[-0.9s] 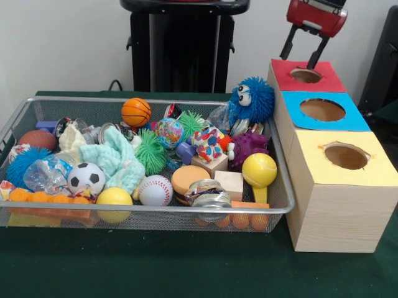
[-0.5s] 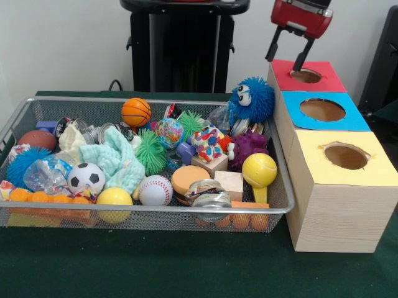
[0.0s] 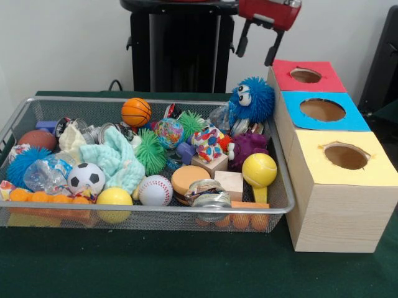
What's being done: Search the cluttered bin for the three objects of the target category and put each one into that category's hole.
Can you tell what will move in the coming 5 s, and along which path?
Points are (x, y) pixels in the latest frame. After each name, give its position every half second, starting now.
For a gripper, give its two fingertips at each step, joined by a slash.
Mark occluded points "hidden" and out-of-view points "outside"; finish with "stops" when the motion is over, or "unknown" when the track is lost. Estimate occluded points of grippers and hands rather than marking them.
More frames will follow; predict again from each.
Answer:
orange toy basketball: (136, 112) (136, 112) (136, 112) (136, 112) (137, 114) (135, 118) (134, 121) (137, 123) stops
gripper: (261, 63)/(240, 56) (231, 64)/(209, 58) (190, 84)/(169, 81) (164, 98)/(145, 97) (160, 103)/(140, 103) (160, 107)/(140, 109) (159, 113)/(139, 118) (154, 122)/(134, 128) (145, 124)/(125, 130) (129, 131)/(108, 137) (112, 130)/(90, 137)

